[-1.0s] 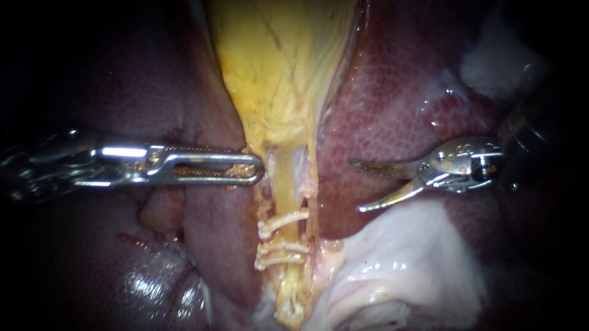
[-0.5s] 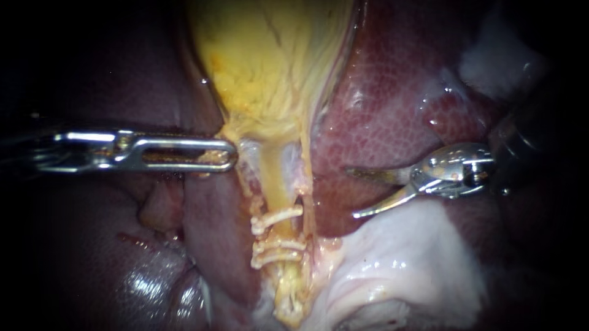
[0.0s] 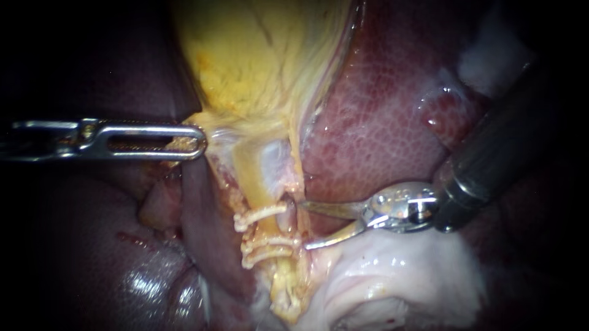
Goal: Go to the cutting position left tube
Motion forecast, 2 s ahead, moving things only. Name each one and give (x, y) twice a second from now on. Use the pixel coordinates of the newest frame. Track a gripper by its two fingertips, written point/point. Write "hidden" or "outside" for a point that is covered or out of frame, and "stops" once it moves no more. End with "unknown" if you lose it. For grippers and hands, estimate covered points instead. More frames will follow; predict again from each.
left gripper: (206, 141)/(203, 146) (206, 141)/(203, 146) (207, 136)/(204, 142) (214, 134)/(211, 140) (222, 135)/(219, 140)
right gripper: (297, 204)/(305, 247) (279, 214)/(278, 254) (263, 222)/(257, 258) (250, 223)/(240, 255) (243, 225)/(232, 257)

